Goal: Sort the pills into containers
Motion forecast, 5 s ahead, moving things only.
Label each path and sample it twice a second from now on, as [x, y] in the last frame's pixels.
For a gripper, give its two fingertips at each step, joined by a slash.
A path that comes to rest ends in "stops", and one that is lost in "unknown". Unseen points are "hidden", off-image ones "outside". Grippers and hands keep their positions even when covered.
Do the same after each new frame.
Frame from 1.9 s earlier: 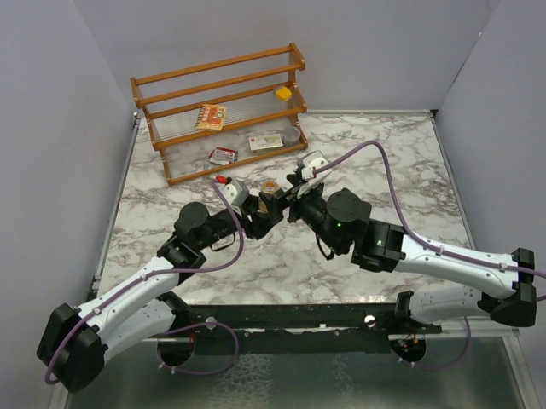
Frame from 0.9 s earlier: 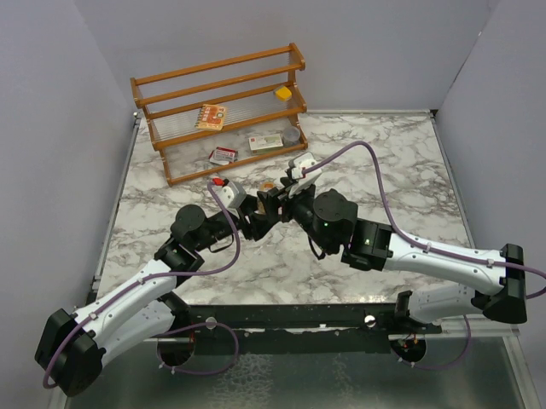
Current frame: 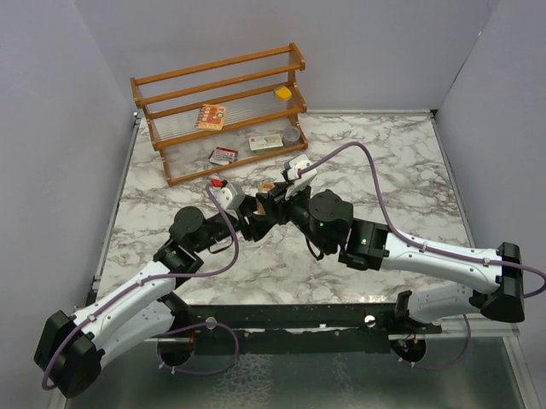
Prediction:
clear pill bottle: [265, 202] [275, 217] [284, 231] [289, 243] [286, 238] [285, 231] [280, 215] [273, 210] stops
round bottle cap with orange label: [267, 188] [277, 203] [286, 218] [291, 231] [290, 228] [290, 220] [285, 202] [278, 196] stops
robot's left gripper: [272, 202]/[281, 215] [280, 211]/[287, 227] [295, 227]/[296, 247] [300, 240]/[298, 261] [297, 234]/[297, 255] [294, 230]/[297, 250] [283, 209]/[292, 226] [277, 206]/[287, 221] stops
robot's right gripper: [258, 193]/[271, 184] [267, 201]/[279, 192] [281, 220]/[290, 207] [285, 235]/[291, 219] [286, 231]/[293, 216] [283, 229]/[304, 195] [274, 213]/[299, 184] [270, 195]/[293, 180] [268, 195]/[290, 182] [266, 197]/[285, 186] [267, 197]/[281, 188]

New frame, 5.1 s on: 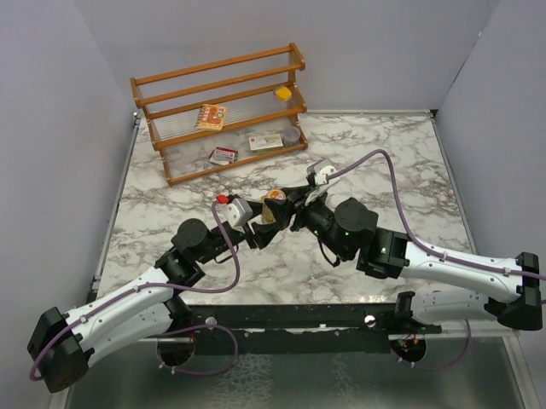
clear pill bottle: [272, 209] [272, 210] [282, 225] [287, 236] [288, 245] [288, 258] [288, 270] [290, 265] [294, 247] [286, 223] [276, 214]
round bottle cap with orange label: [276, 196] [276, 197] [290, 213] [296, 223] [294, 234] [293, 248] [292, 262] [295, 258] [300, 240] [291, 212] [281, 202]
robot's left gripper: [275, 205]/[286, 220] [276, 207]/[286, 222] [288, 220]/[293, 240] [296, 233]/[297, 254] [297, 241]/[295, 263] [299, 259]/[293, 281] [300, 268]/[292, 290] [302, 270]/[294, 292] [303, 243]/[302, 265] [291, 216]/[298, 236] [278, 208]/[289, 225]
robot's right gripper: [267, 197]/[281, 188] [268, 198]/[281, 190] [283, 212]/[293, 202] [292, 227]/[299, 214] [287, 236]/[292, 221] [288, 256]/[290, 238] [289, 266]/[289, 247] [289, 274]/[290, 231] [304, 271]/[306, 223] [287, 241]/[303, 203] [274, 210]/[301, 180]

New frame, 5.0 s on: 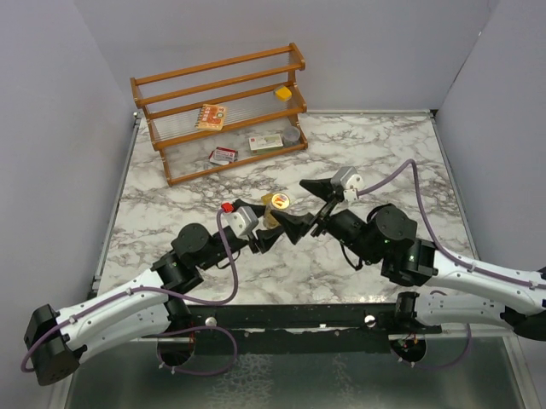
clear pill bottle: [276, 213] [273, 212] [272, 211] [272, 210] [272, 210] [274, 213] [289, 230] [294, 247] [295, 264] [294, 254] [288, 219]
round bottle cap with orange label: [281, 201] [279, 199] [277, 199] [277, 198] [277, 197] [280, 199] [295, 218] [301, 234] [313, 241] [316, 221] [324, 193]
robot's left gripper: [277, 207]/[288, 223] [274, 204]/[286, 219] [273, 204]/[286, 219] [274, 204]/[286, 219] [274, 204]/[286, 219] [277, 207]/[289, 222] [296, 226]/[301, 246] [304, 245]/[303, 266] [303, 265]/[297, 287] [304, 249]/[303, 270] [280, 220]/[291, 235]
robot's right gripper: [272, 209]/[299, 180] [267, 202]/[292, 181] [270, 200]/[293, 182] [268, 201]/[288, 186] [270, 199]/[284, 189] [274, 201]/[285, 192] [292, 220]/[300, 208] [294, 241]/[299, 226] [314, 245]/[318, 228] [309, 226]/[316, 212] [314, 195]/[327, 186]

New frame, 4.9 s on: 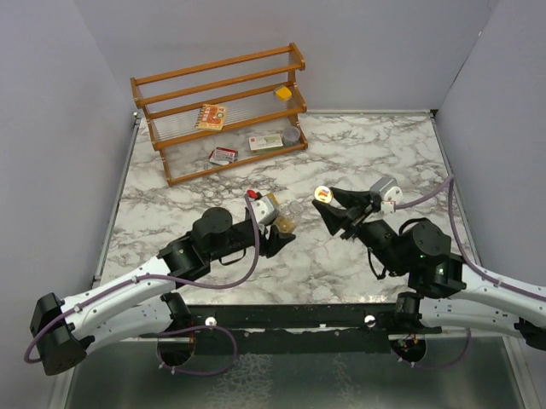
clear pill bottle: [288, 219] hidden hidden hidden hidden hidden hidden hidden hidden hidden [268, 221]
round bottle cap with orange label: [323, 194] [329, 188] [322, 195] [328, 196] [326, 199] [325, 202] [326, 203] [326, 204] [325, 204] [327, 204] [331, 203]
robot's left gripper: [286, 220]/[295, 235] [266, 234]/[278, 245] [267, 232]/[280, 242] [260, 234]/[273, 244] [251, 233]/[264, 242] [256, 222]/[268, 232] [254, 229]/[265, 240] [252, 233]/[263, 244] [256, 231]/[266, 242] [257, 230]/[266, 242] [255, 226]/[265, 238]
robot's right gripper: [315, 198]/[327, 188] [321, 189]/[335, 184] [313, 196]/[327, 192] [320, 196]/[334, 192] [320, 200]/[333, 196] [319, 202]/[332, 198] stops

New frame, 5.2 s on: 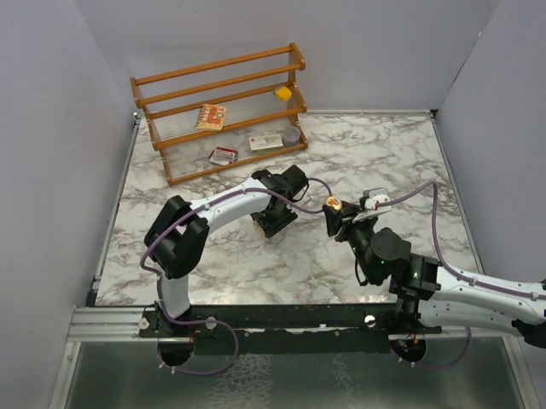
clear pill bottle: [268, 221] [267, 221] [266, 222] [266, 220] [264, 224] hidden hidden [268, 199] [262, 200] [267, 225] [271, 244]
round bottle cap with orange label: [334, 203] [339, 202] [340, 203] [340, 204] [340, 205] [337, 205] [334, 204] [325, 196] [307, 187] [296, 203] [289, 228]
robot's left gripper: [257, 223]/[267, 236] [257, 225]/[266, 237] [253, 223]/[262, 236] [256, 219]/[264, 233] [251, 226]/[259, 240] [253, 223]/[262, 236] [255, 215]/[266, 228] [253, 200]/[267, 211] [258, 201]/[272, 212] [271, 227]/[279, 244] [282, 243]/[284, 265]
robot's right gripper: [327, 203]/[340, 200] [332, 202]/[346, 200] [334, 202]/[347, 201] [333, 203]/[346, 201] [333, 205]/[347, 203] [330, 207]/[343, 206] [328, 206]/[341, 204] [318, 197]/[332, 194] [299, 186]/[312, 179] [285, 205]/[293, 192] [282, 243]/[285, 226]

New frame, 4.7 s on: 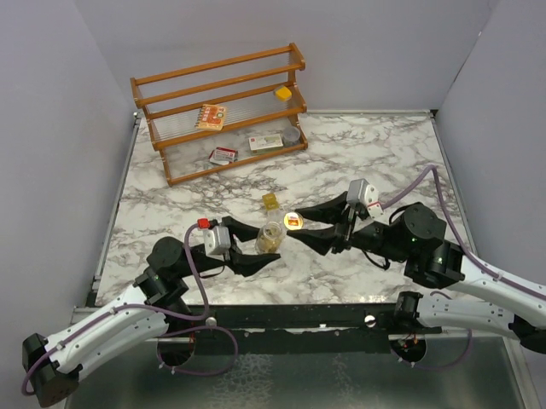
clear pill bottle: [270, 238] [272, 249] [274, 254] [273, 254] [271, 254] [270, 251] [270, 241] [270, 231] [269, 221] [268, 211] [267, 203]
round bottle cap with orange label: [293, 221] [285, 235] [281, 242] [280, 244] [278, 245] [276, 241] [274, 231] [272, 220] [271, 209] [269, 196] [268, 187]
robot's left gripper: [276, 234]/[281, 254] [285, 249]/[286, 270] [283, 249]/[283, 271] [283, 248]/[283, 270] [280, 248]/[281, 270] [279, 245]/[280, 267] [280, 236]/[284, 256] [277, 225]/[284, 243] [273, 212]/[283, 229] [264, 201]/[278, 214] [263, 193]/[277, 204]
robot's right gripper: [288, 229]/[293, 213] [278, 249]/[279, 232] [280, 251]/[281, 233] [276, 252]/[277, 235] [276, 253]/[276, 236] [273, 252]/[273, 235] [268, 240]/[271, 224] [267, 227]/[273, 213] [266, 214]/[274, 202] [262, 200]/[273, 191] [262, 191]/[274, 183]

